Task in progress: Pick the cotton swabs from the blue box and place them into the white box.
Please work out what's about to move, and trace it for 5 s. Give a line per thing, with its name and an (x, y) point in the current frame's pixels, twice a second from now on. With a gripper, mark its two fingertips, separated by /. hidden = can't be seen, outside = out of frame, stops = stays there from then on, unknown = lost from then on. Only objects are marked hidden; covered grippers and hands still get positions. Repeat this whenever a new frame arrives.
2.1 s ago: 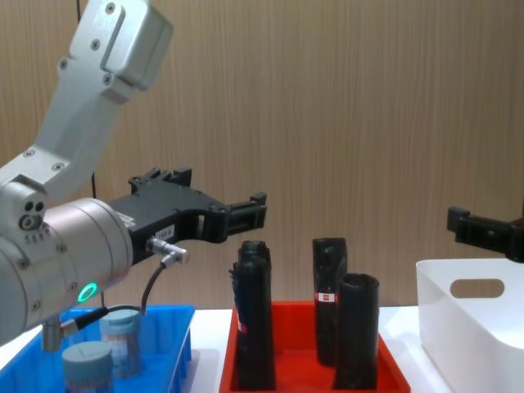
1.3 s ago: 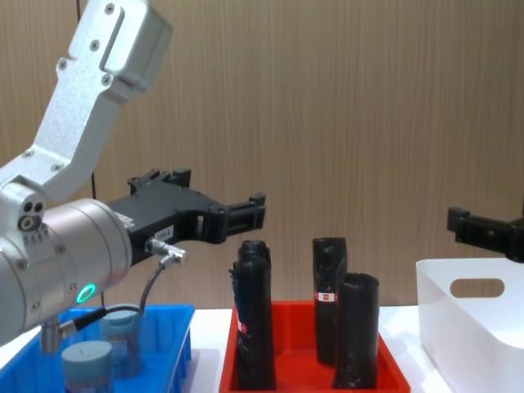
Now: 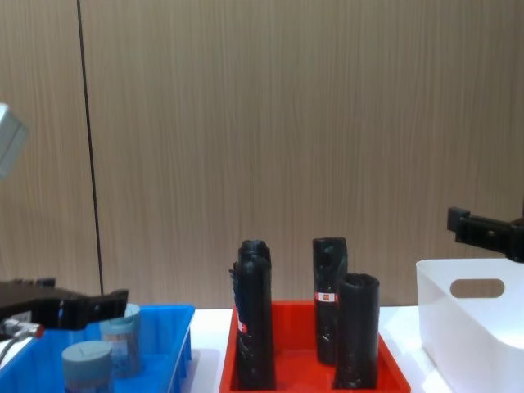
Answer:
cotton swab jar with blue lid: (88, 377) (88, 377) (88, 377) (88, 377) (88, 377) (92, 368) (98, 353) (118, 301) (153, 258) (198, 238) (221, 238)
left gripper: (120, 297)/(47, 285) (95, 334)/(25, 326) (100, 350)/(33, 343) (107, 361)/(45, 355) (113, 366)/(63, 360) (117, 356)/(75, 349) (119, 338)/(81, 331) (136, 288)/(96, 279) (168, 245)/(127, 233) (208, 225)/(167, 208) (228, 225)/(189, 206)

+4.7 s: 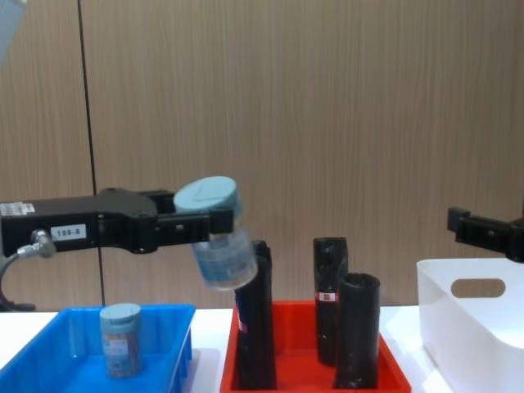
cotton swab jar with blue lid: (217, 233) (224, 241) (232, 248) (237, 254) (237, 254) (237, 254) (237, 254) (237, 254) (236, 254) (232, 257) (225, 260)
left gripper: (224, 221)/(184, 202) (231, 228)/(192, 208) (238, 235)/(199, 214) (243, 241)/(205, 219) stops
right gripper: (455, 219)/(522, 205) (448, 222)/(518, 207) (441, 224)/(512, 209) (428, 231)/(499, 213) (388, 259)/(449, 230) (345, 285)/(398, 247) (307, 294)/(359, 253) (273, 293)/(326, 252) (238, 287)/(293, 246) (210, 278)/(272, 238) (188, 279)/(255, 237)

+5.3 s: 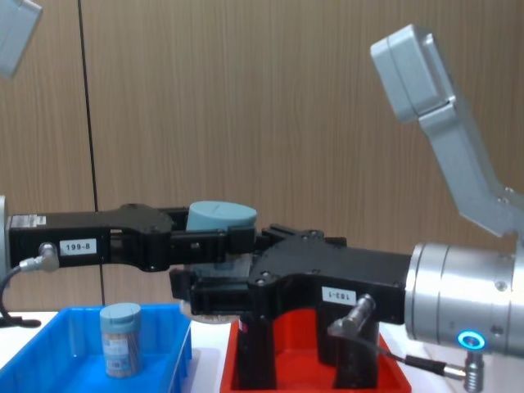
right gripper: (178, 284)/(248, 241) (175, 289)/(246, 246) (185, 294)/(251, 252) (194, 298)/(254, 258) (196, 298)/(253, 264) (194, 291)/(250, 262) (188, 290)/(241, 262) (182, 291)/(229, 263) (178, 291)/(221, 264) (178, 291)/(218, 266) (178, 291)/(214, 269)

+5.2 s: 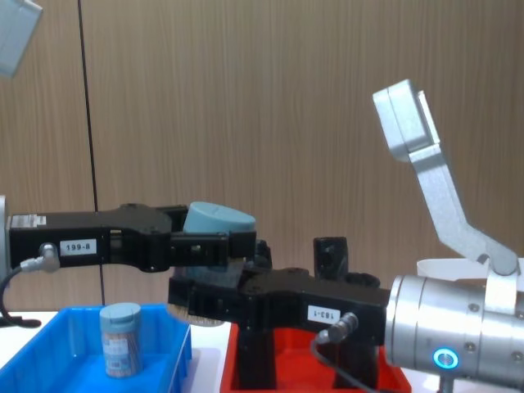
cotton swab jar with blue lid: (210, 264) (231, 268) (252, 273) (292, 265) (353, 236) (421, 211) (477, 227) (517, 279) hidden hidden hidden
left gripper: (246, 245)/(210, 219) (246, 245)/(210, 219) (246, 245)/(210, 219) (246, 245)/(210, 219) (246, 245)/(210, 219) (246, 245)/(210, 219) (246, 245)/(210, 219) (246, 245)/(210, 219) (247, 246)/(210, 219) (257, 247)/(212, 220) (268, 245)/(214, 217)
right gripper: (178, 291)/(213, 269) (200, 295)/(236, 274) (222, 300)/(259, 278) (263, 290)/(302, 273) (325, 257)/(365, 246) (392, 232)/(433, 224) (450, 248)/(486, 241) (500, 271)/(522, 265) (511, 280)/(522, 272) (498, 277)/(522, 268) (477, 266)/(522, 254)

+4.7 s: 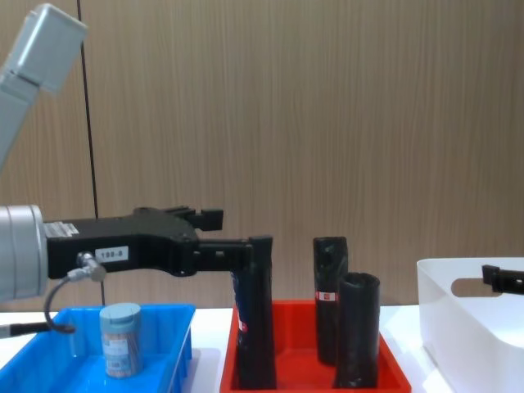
left gripper: (263, 248)/(214, 220) (270, 242)/(213, 214) (272, 231)/(207, 203) (267, 213)/(196, 188) (262, 200)/(187, 176) stops
right gripper: (489, 274)/(522, 264) (470, 258)/(522, 245) (458, 234)/(522, 220) (455, 219)/(522, 205) (455, 219)/(522, 205) (451, 223)/(519, 209) (428, 246)/(496, 231) (404, 267)/(471, 252) (380, 286)/(443, 268) (355, 305)/(414, 284) (340, 308)/(397, 287)

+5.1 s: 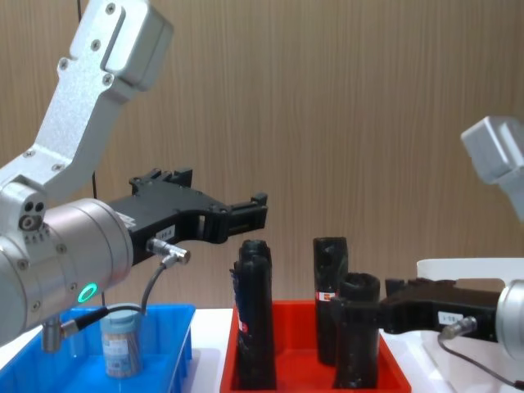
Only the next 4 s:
black garbage bag roll: (357, 332) (357, 332) (364, 328) (362, 299) (399, 258) (463, 220) (502, 196) hidden (520, 326)
right gripper: (337, 309)/(393, 287) (341, 318)/(378, 296) (345, 309)/(376, 292) (344, 264)/(378, 251) (382, 214)/(418, 205) (448, 176)/(484, 170) (487, 152)/(522, 149) outside (522, 219)/(522, 214)

